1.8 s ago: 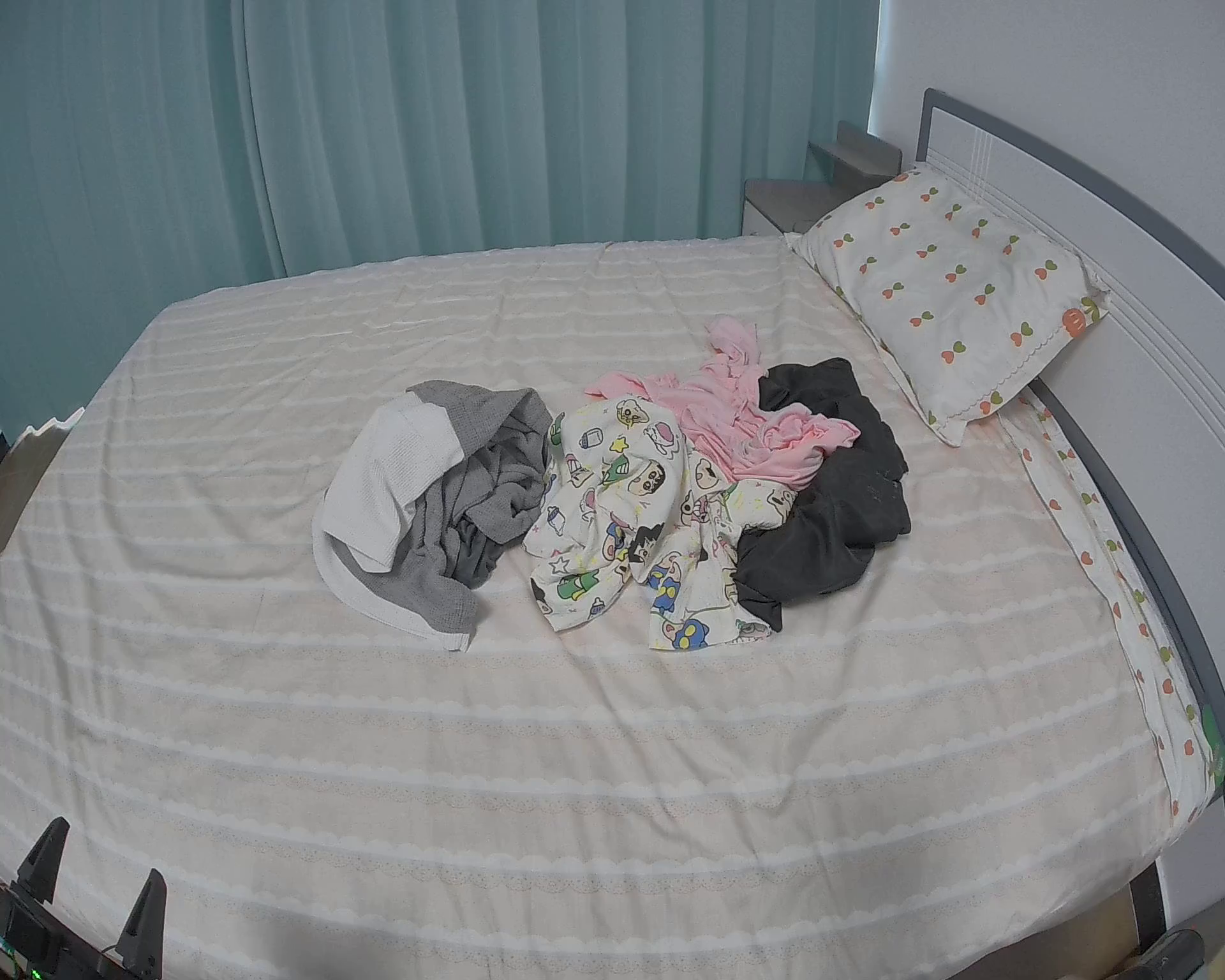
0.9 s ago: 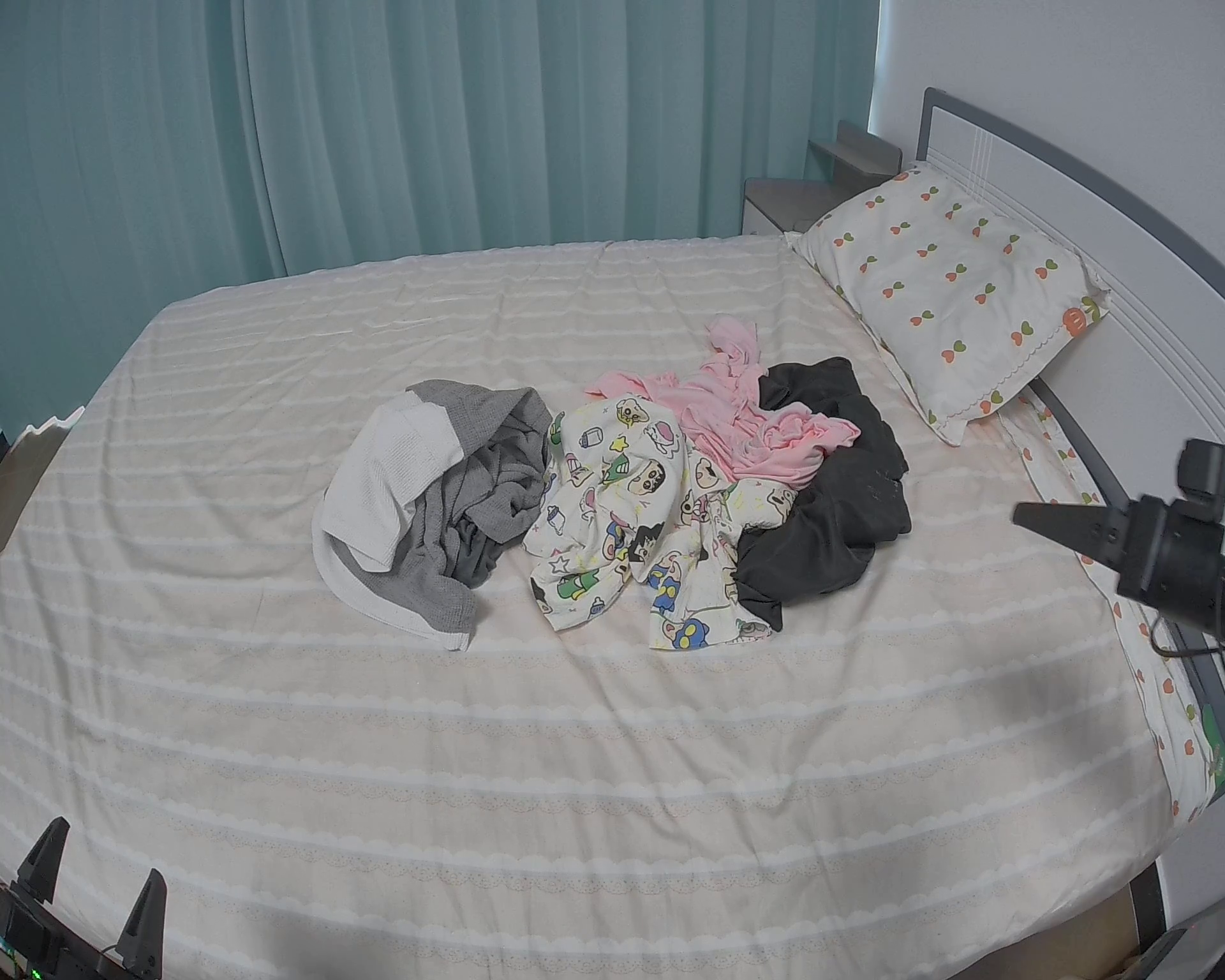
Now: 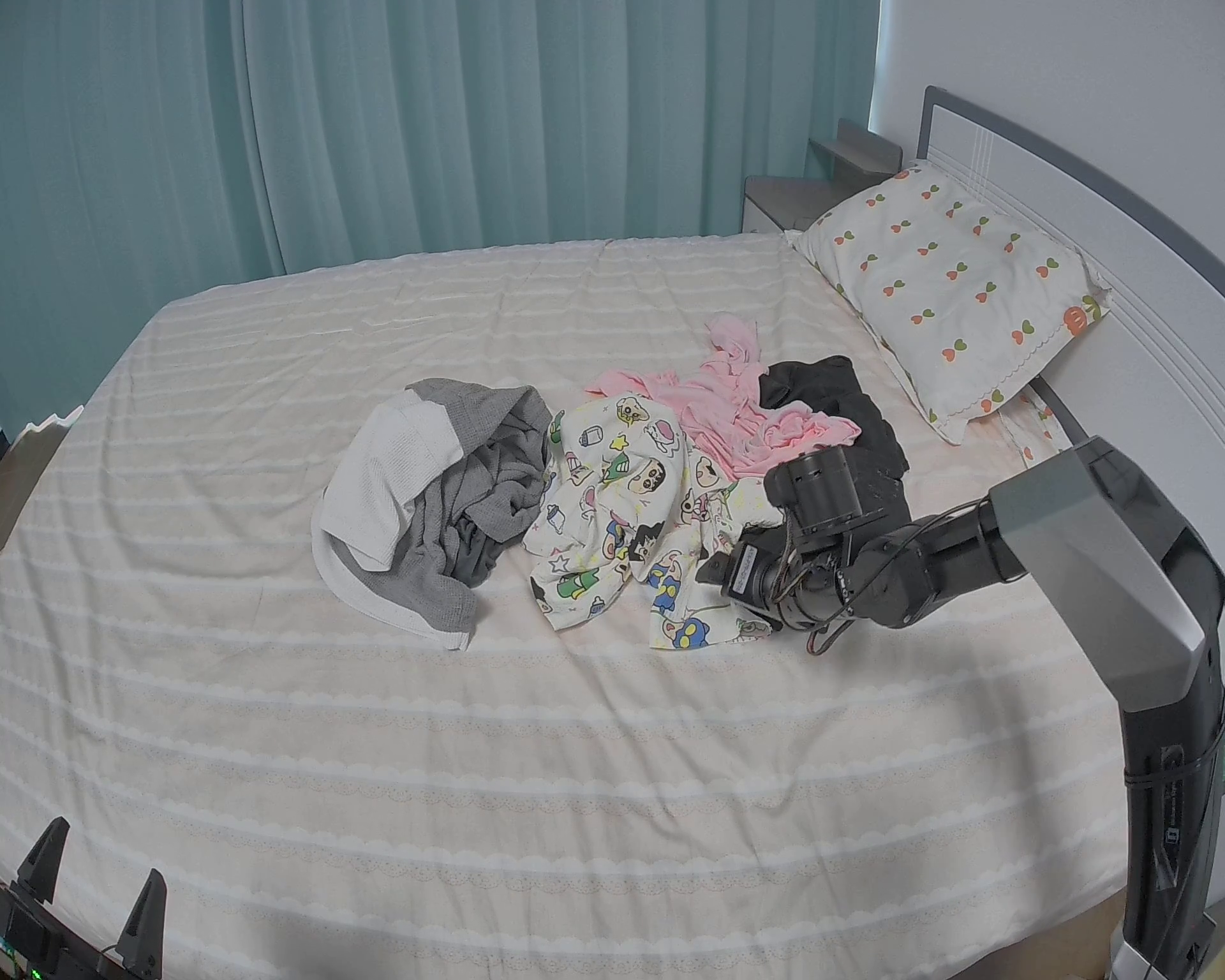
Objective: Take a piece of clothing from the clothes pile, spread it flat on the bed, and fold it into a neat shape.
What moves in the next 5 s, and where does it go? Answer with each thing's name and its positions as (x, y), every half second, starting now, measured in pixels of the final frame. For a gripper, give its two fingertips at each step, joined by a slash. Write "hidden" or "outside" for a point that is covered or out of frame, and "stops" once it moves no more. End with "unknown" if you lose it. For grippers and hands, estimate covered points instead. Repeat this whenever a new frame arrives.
cartoon print pajama shirt: (647, 521) (647, 521) (646, 520) (645, 519) (648, 524) (655, 534) (676, 545) (720, 567) (788, 545) (829, 519) (763, 472)
black garment: (833, 490) (833, 490) (833, 490) (833, 490) (834, 491) (836, 494) (844, 500) (842, 524) stops
robot's left gripper: (66, 822)/(154, 871) (66, 822)/(154, 871) (66, 822)/(154, 871) (66, 822)/(154, 871) (66, 822)/(154, 871) (66, 822)/(154, 871) (66, 822)/(154, 871) (66, 822)/(154, 871) (66, 821)/(155, 872) (76, 820)/(172, 887) (92, 719)/(157, 836)
robot's right gripper: (705, 577)/(782, 610) (689, 603)/(766, 631) (673, 600)/(752, 625) (667, 599)/(734, 619) (706, 624)/(710, 626) (730, 675)/(735, 676) (798, 668)/(803, 670) (918, 542)/(921, 545) (1002, 342)/(1003, 347) (963, 111)/(964, 119) outside

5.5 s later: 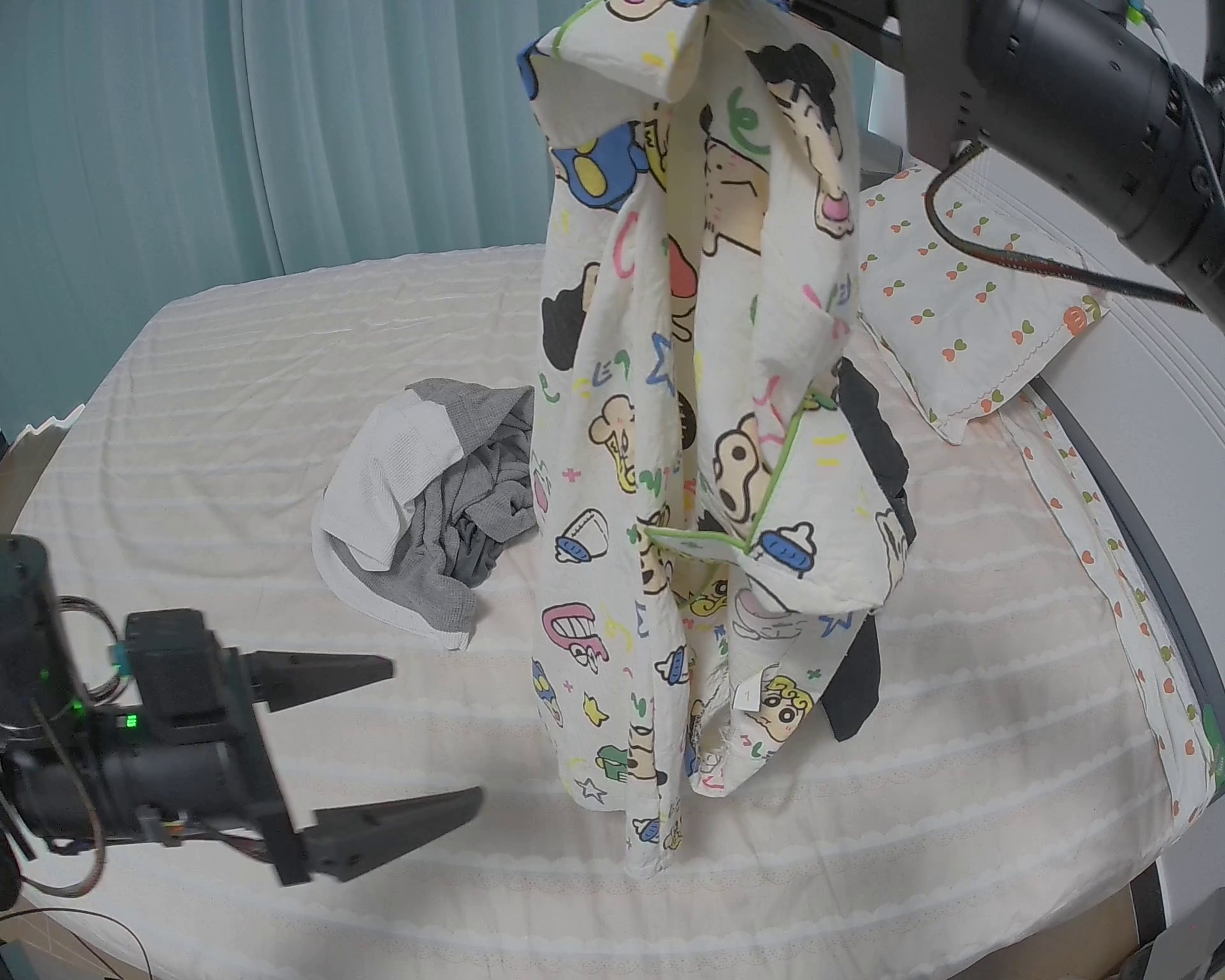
cartoon print pajama shirt: (697, 425) (710, 425) (720, 425) (729, 425) (736, 423) (748, 403) (761, 387) (762, 386) (754, 380) (761, 401) (793, 466)
robot's left gripper: (388, 671)/(471, 794) (613, 656)/(752, 713) (582, 633)/(729, 672) (549, 588)/(692, 626) (582, 614)/(722, 657) (601, 675)/(739, 715) (636, 728)/(765, 775) (663, 708)/(782, 752) (712, 732)/(742, 747) (698, 740)/(702, 743) (570, 652)/(575, 654)
robot's right gripper: outside outside outside outside/(716, 5) (709, 17)/(715, 26) outside outside outside outside outside (875, 30)/(879, 37)

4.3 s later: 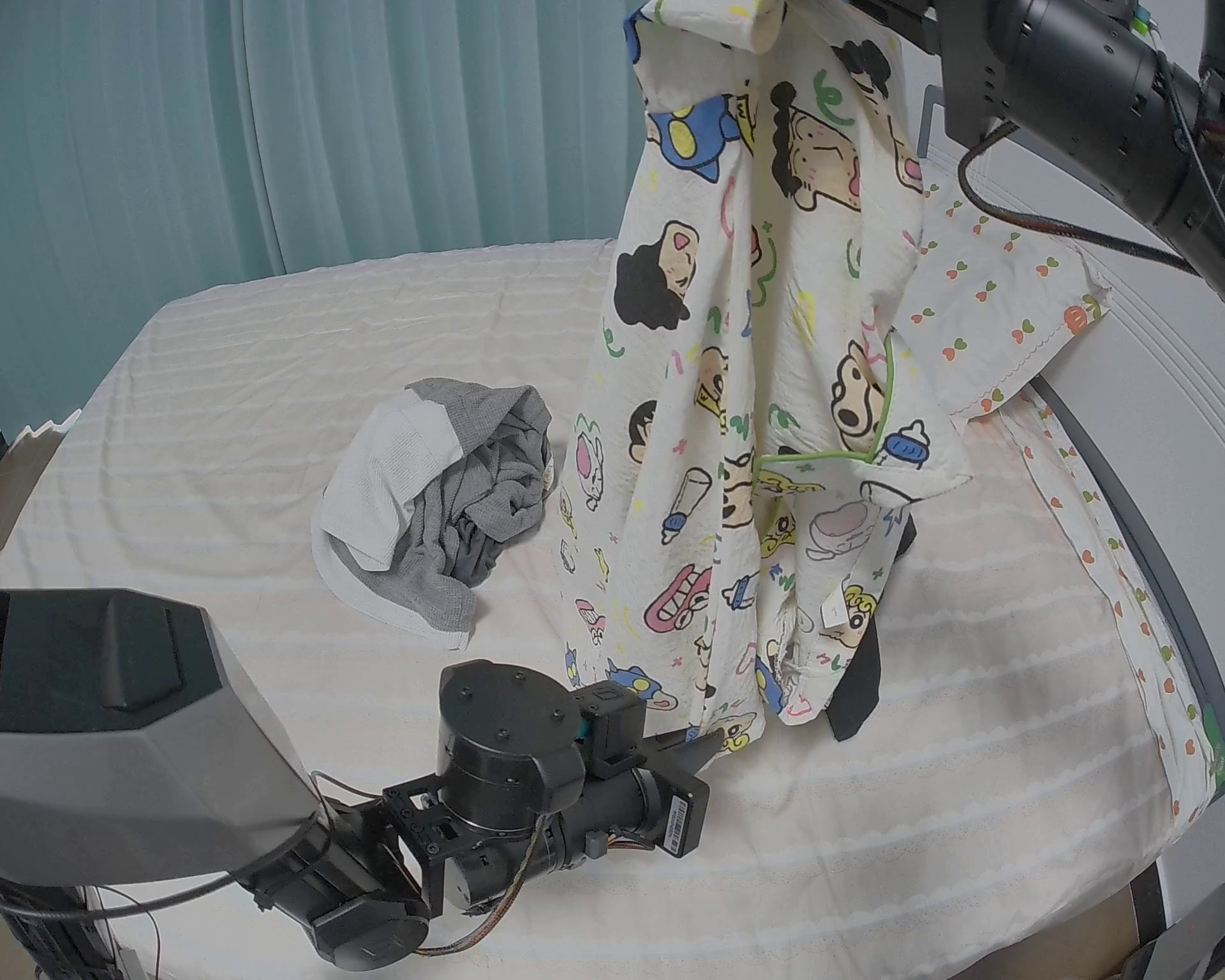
cartoon print pajama shirt: (748, 375) (780, 440) (792, 485) (723, 451) (655, 417) (669, 416) (670, 438) (653, 424) (636, 407) (628, 421) (621, 435)
robot's left gripper: (712, 731)/(716, 733) (655, 730)/(659, 733) (438, 462)/(443, 462) (247, 134)/(252, 131) (193, 171)/(198, 167) (180, 216)/(185, 213) (153, 233)/(158, 230) (140, 226)/(144, 223) (129, 218)/(133, 216) (112, 204)/(116, 201) (107, 208)/(111, 205)
robot's right gripper: outside outside (959, 95)/(962, 102) (1091, 50)/(1092, 56) (1128, 93)/(1128, 100) (1156, 70)/(1156, 77) (1156, 75)/(1155, 82) (1148, 80)/(1147, 88) (1125, 94)/(1125, 101) (1083, 96)/(1083, 103) (1074, 104)/(1073, 111)

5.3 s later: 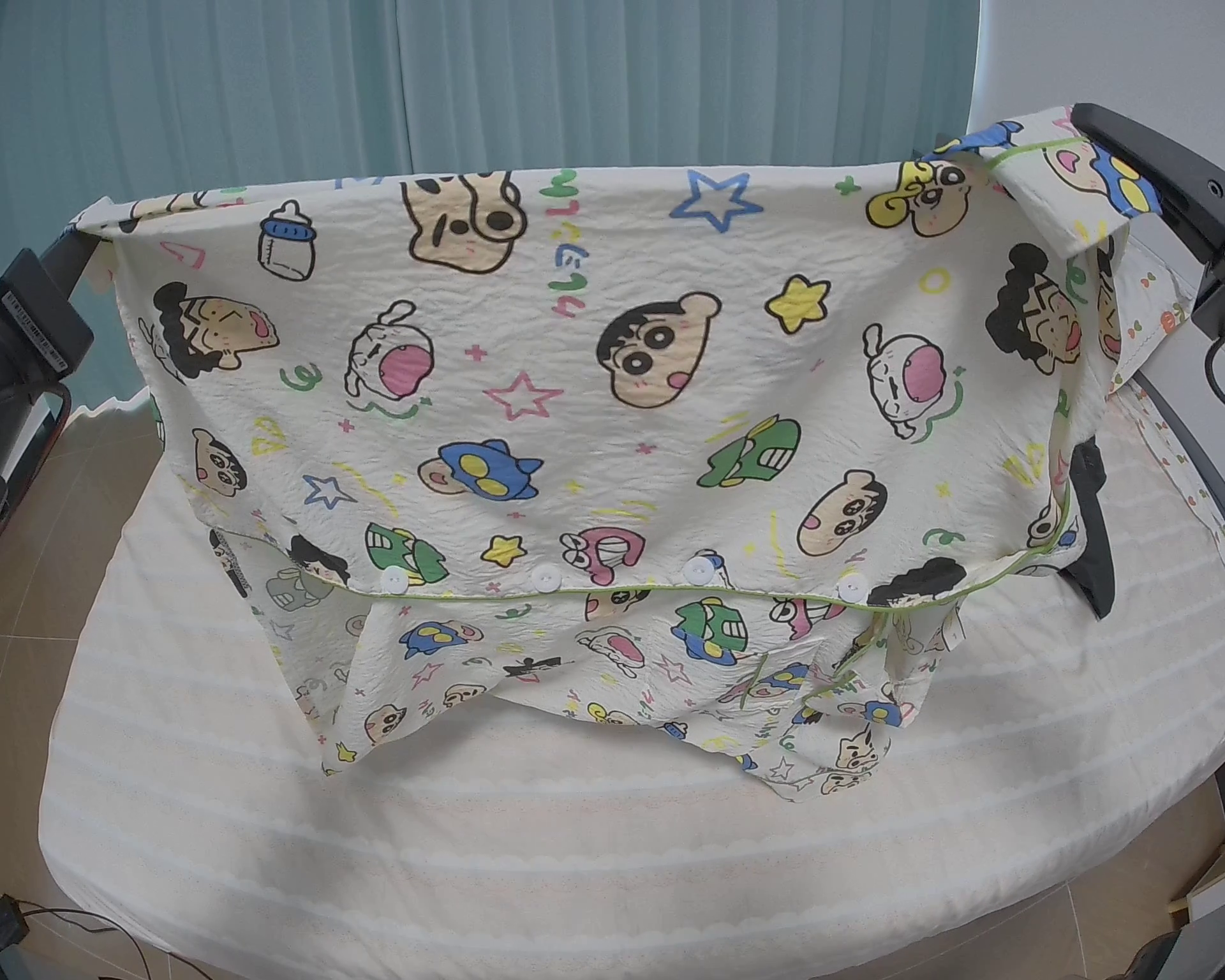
cartoon print pajama shirt: (616, 444) (629, 442) (641, 440) (644, 510) (626, 587) (608, 664) (593, 697) (588, 731) (584, 752) stops
pink garment: hidden hidden hidden hidden hidden (947, 367) (963, 389) (990, 419) stops
black garment: (1057, 469) hidden hidden hidden hidden (1041, 425) (1060, 452) (1083, 484) stops
robot's left gripper: (103, 211)/(107, 208) (99, 234)/(102, 232) (73, 258)/(77, 255) (85, 355)/(89, 354) (180, 427)/(184, 426) (264, 418)/(268, 416) (312, 418)/(316, 417) (355, 478)/(359, 477) (326, 520)/(386, 505) (297, 525)/(373, 499) (261, 585)/(331, 547)
robot's right gripper: (1075, 106)/(1074, 114) (1095, 118)/(1094, 126) (1171, 116)/(1167, 123) (1163, 164)/(1160, 170) (1022, 354)/(1023, 357) (917, 353)/(920, 356) (837, 384)/(841, 387) (787, 444)/(791, 446) (750, 481)/(789, 495) (758, 440)/(822, 473) (824, 573)/(881, 602)

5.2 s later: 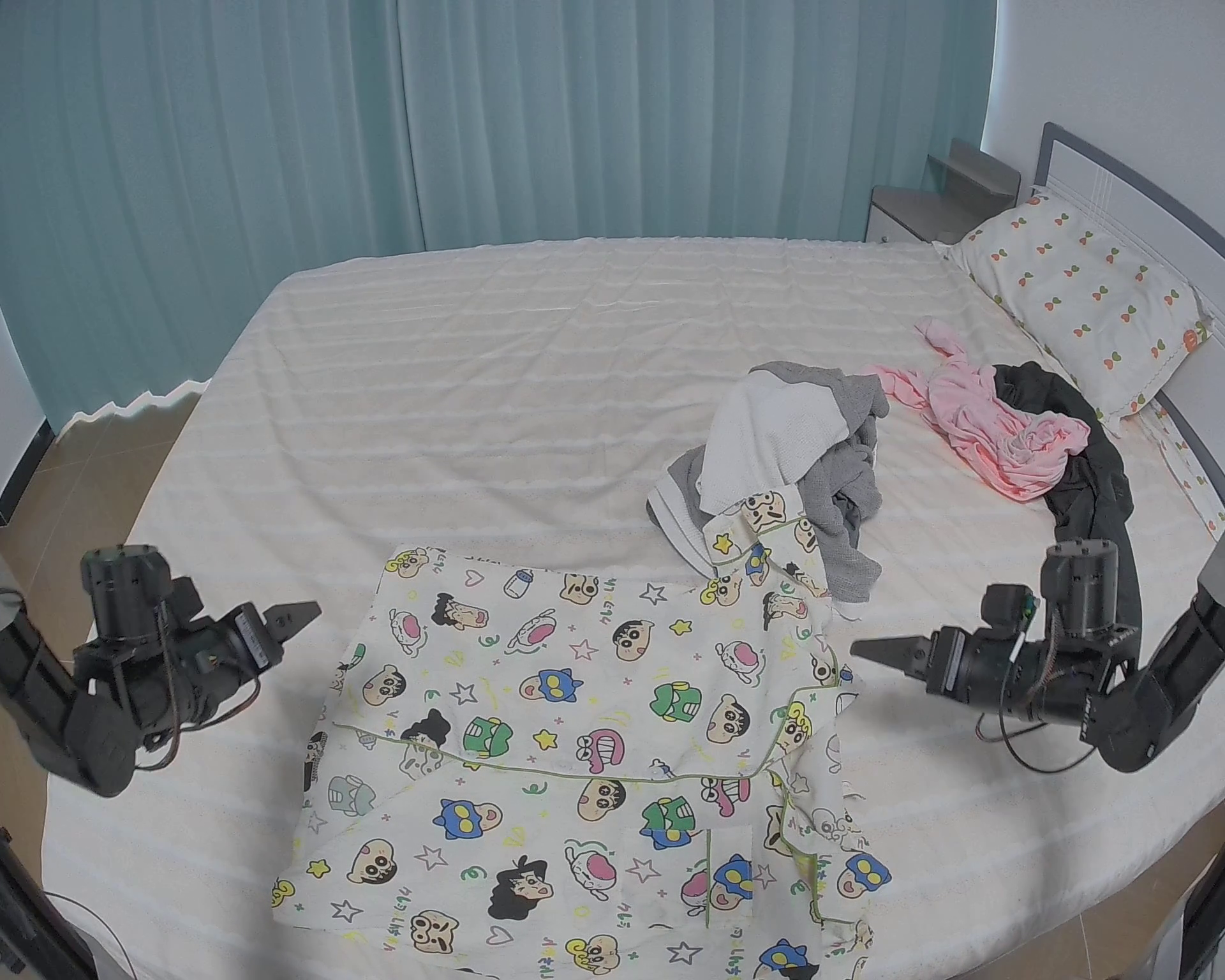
robot's left gripper: (251, 650)/(314, 609) (272, 715)/(330, 693) (287, 831)/(350, 817) (261, 869)/(329, 851) (272, 896)/(341, 880) (322, 871)/(367, 849) (325, 827)/(328, 825) (277, 789)/(280, 788) (261, 835)/(264, 833) (249, 892)/(302, 878) (259, 850)/(316, 813)
robot's right gripper: (854, 646)/(907, 668) (896, 724)/(942, 732) (916, 715)/(956, 733) (897, 725)/(938, 739) stops

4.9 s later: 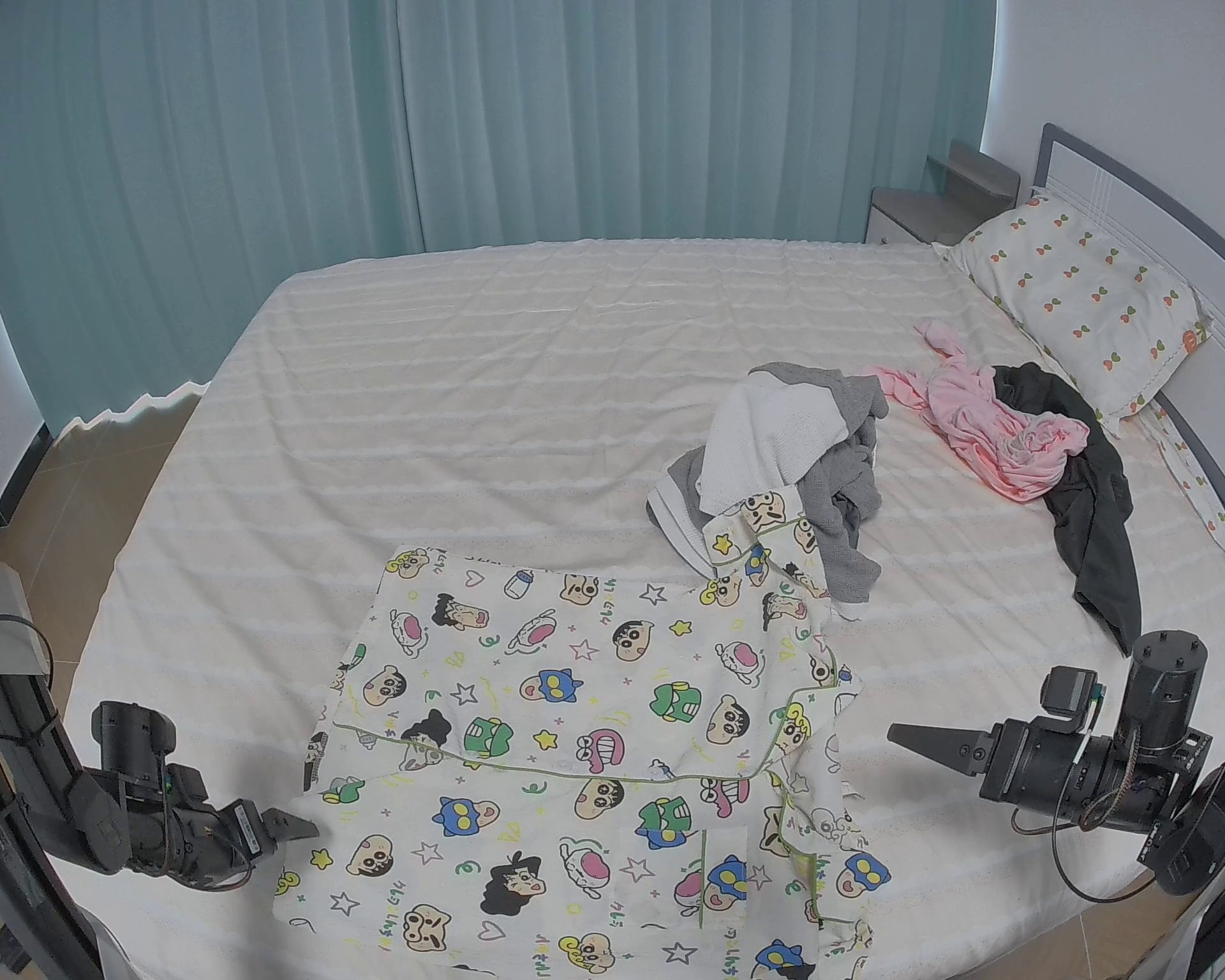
robot's left gripper: (253, 865)/(314, 833) (275, 822)/(327, 782) (295, 817)/(340, 771) (303, 782)/(306, 779) (289, 754)/(291, 752) (271, 775)/(273, 773) (280, 781)/(282, 779) (275, 757)/(277, 755) (273, 722)/(283, 706) (275, 747)/(303, 699) (308, 689)/(344, 654)
robot's right gripper: (893, 731)/(935, 744) (894, 729)/(936, 742) (895, 729)/(936, 741) (895, 728)/(936, 741) (896, 727)/(937, 739) (895, 728)/(937, 741) (894, 730)/(939, 744) (870, 735)/(919, 749) (861, 747)/(911, 761) (841, 751)/(894, 767) (835, 775)/(889, 786)

